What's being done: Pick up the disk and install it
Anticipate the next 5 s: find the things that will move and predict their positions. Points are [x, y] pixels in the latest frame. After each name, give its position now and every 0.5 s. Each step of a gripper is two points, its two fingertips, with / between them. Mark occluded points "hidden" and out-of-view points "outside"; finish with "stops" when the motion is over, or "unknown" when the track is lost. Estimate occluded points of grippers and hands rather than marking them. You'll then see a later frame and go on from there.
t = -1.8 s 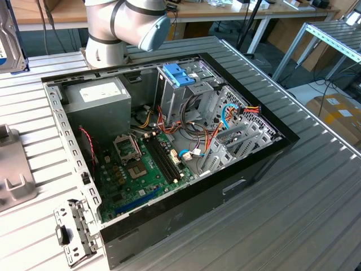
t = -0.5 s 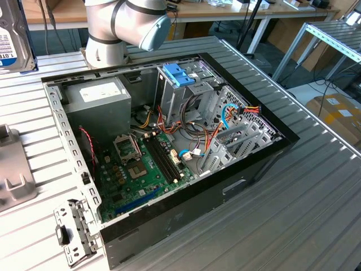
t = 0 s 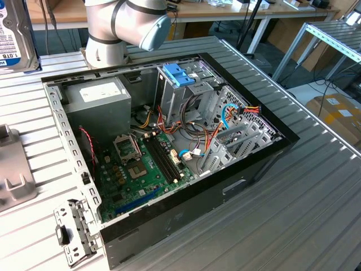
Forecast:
hard disk in blue caddy: [1, 29] [3, 28] [7, 28] [11, 28] [15, 28] [19, 28] [24, 28] [28, 28] [33, 28] [37, 28] [40, 28]
gripper: outside outside outside outside outside outside outside outside [1, 3]/[6, 13] [7, 3]/[12, 13] [12, 3]/[17, 14]

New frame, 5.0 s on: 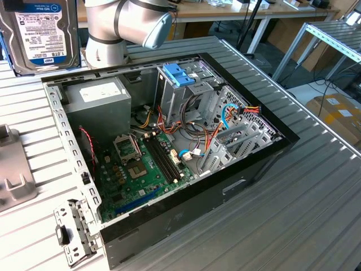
hard disk in blue caddy: [40, 28] [43, 28] [46, 29] [50, 30] [53, 31] [55, 33] [58, 34] [60, 35] [63, 36] [66, 37] [68, 38]
gripper: [12, 3]/[17, 14] [17, 4]/[23, 14] [20, 4]/[26, 15] [25, 6]/[30, 16] [28, 8]/[34, 18] [32, 9]/[37, 19] [35, 10]/[40, 21] [38, 12]/[44, 22] [41, 13]/[47, 23] [44, 14]/[50, 24] [47, 15]/[53, 25]

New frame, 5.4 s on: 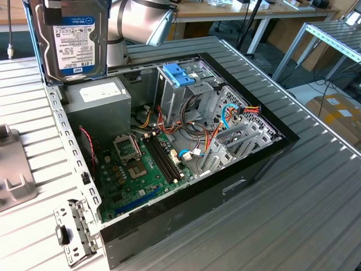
hard disk in blue caddy: [70, 39] [73, 40] [75, 41] [78, 43] [80, 44] [82, 45] [85, 47] [88, 48] [92, 50] [95, 51] [99, 52]
gripper: [49, 16]/[56, 26] [52, 17]/[59, 27] [55, 19]/[62, 29] [58, 20]/[64, 31] [60, 22]/[67, 32] [62, 23]/[69, 34] [65, 25]/[72, 36] [68, 26]/[75, 37] [73, 27]/[80, 38] [78, 29]/[85, 39] [82, 30]/[89, 41]

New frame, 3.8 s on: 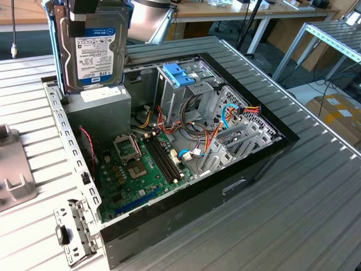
hard disk in blue caddy: [90, 49] [94, 50] [97, 52] [101, 53] [104, 54] [115, 60] [124, 65] [127, 66] [130, 67] [133, 67] [136, 68]
gripper: [72, 27]/[79, 38] [76, 28]/[83, 39] [80, 29]/[88, 40] [84, 31]/[92, 42] [88, 32]/[95, 43] [95, 37]/[103, 48] [109, 44]/[117, 56] [112, 45]/[120, 56] [114, 46]/[123, 57] [117, 47]/[126, 58] [121, 48]/[130, 59]

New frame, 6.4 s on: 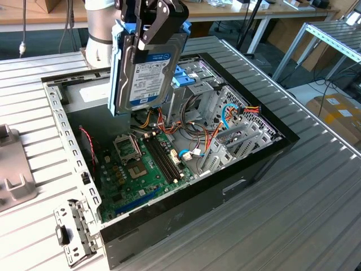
hard disk in blue caddy: [146, 71] [149, 72] [153, 73] [157, 74] [160, 75] [163, 76] [166, 77] [169, 78] [172, 78] [175, 79] [178, 80]
gripper: [131, 51]/[140, 63] [135, 52]/[145, 64] [139, 54]/[149, 65] [143, 55]/[153, 66] [148, 57]/[157, 68] [151, 58]/[161, 69] [154, 59]/[164, 70] [158, 60]/[168, 72] [162, 62]/[172, 73] [165, 63]/[175, 74] [169, 64]/[179, 76]

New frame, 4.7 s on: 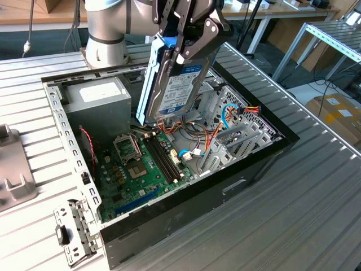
hard disk in blue caddy: [176, 80] [179, 81] [183, 82] [186, 83] [189, 84] [193, 86] [197, 87] [202, 90] [205, 93] [208, 96] [211, 99]
gripper: [167, 63]/[177, 75] [170, 65]/[180, 76] [174, 66]/[184, 78] [178, 67]/[188, 79] [182, 68]/[192, 80] [185, 69]/[196, 81] [190, 71]/[200, 82] [194, 74]/[205, 85] [198, 76]/[209, 88] [201, 79]/[212, 91] [204, 82]/[215, 94]

